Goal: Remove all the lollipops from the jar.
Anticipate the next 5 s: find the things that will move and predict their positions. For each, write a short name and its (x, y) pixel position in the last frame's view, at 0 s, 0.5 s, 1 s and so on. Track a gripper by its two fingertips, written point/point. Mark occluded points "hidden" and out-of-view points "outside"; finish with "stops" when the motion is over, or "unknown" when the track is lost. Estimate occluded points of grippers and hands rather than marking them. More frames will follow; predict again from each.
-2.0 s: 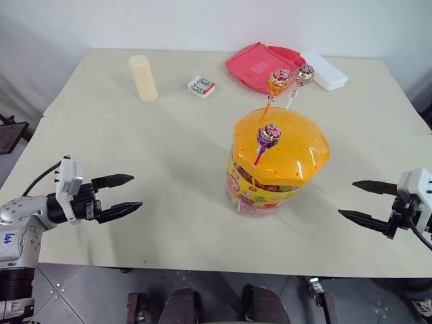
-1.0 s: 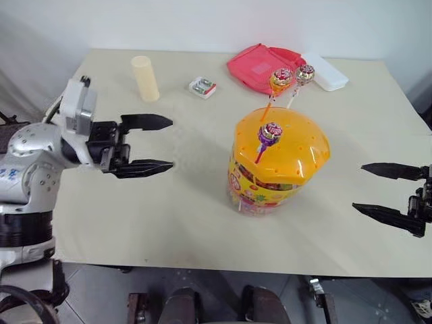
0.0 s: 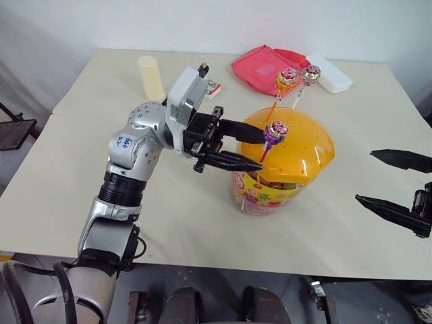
purple lollipop: (273, 138) (264, 87) (254, 35) (146, 135) (110, 173) (108, 172) (108, 172) hidden hidden hidden hidden
orange lollipop: (283, 88) (280, 90) (277, 92) (277, 90) (277, 90) (273, 88) (277, 87) (280, 86) (282, 71) (270, 27) (218, 80)
brown lollipop with white stick: (307, 82) (304, 82) (301, 81) (297, 81) (297, 81) (296, 80) (299, 78) stops
left gripper: (275, 138)/(264, 167) (266, 88)/(261, 105) (257, 38)/(259, 44) (147, 134)/(146, 138) (113, 173)/(112, 177) (122, 130)/(126, 133) (235, 70)/(234, 112) (281, 84)/(276, 116) (288, 81)/(289, 86) (281, 28)/(283, 32) (226, 81)/(227, 85)
right gripper: (370, 153)/(355, 196) (374, 141)/(359, 186) (379, 130)/(362, 175) (356, 128)/(352, 173) (348, 125)/(343, 167) (354, 119)/(348, 161) (368, 116)/(363, 165) (381, 129)/(368, 177) (398, 129)/(378, 177) (399, 120)/(379, 170) (383, 117)/(367, 164)

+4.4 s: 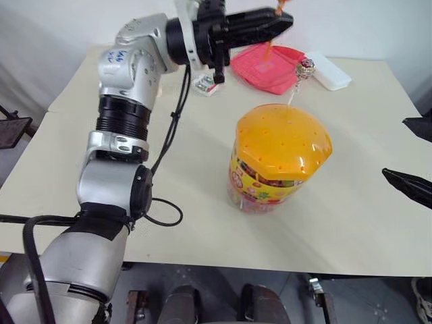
orange lollipop: (280, 17) (228, 70) (177, 123) (146, 153) (146, 151) (146, 151) (146, 151) hidden hidden hidden (146, 151)
brown lollipop with white stick: (302, 77) (300, 77) (299, 76) (299, 77) (301, 77) (304, 77) (307, 78) (308, 77) (308, 76) hidden (84, 144)
left gripper: (292, 17)/(294, 22) (237, 71)/(238, 75) (182, 124)/(183, 128) (149, 154)/(151, 157) (161, 131)/(167, 140) (220, 60)/(233, 91) (273, 57)/(279, 89) (301, 77)/(307, 100) (306, 67)/(307, 70) (261, 18)/(262, 18) (137, 106)/(138, 109)
right gripper: (402, 121)/(381, 171) (386, 117)/(369, 165) (371, 114)/(357, 159) (364, 111)/(353, 156) (369, 110)/(357, 156) (382, 110)/(366, 155) (412, 109)/(391, 154) (421, 136)/(394, 177) (428, 131)/(395, 173) (422, 111)/(388, 156) (387, 105)/(366, 145)

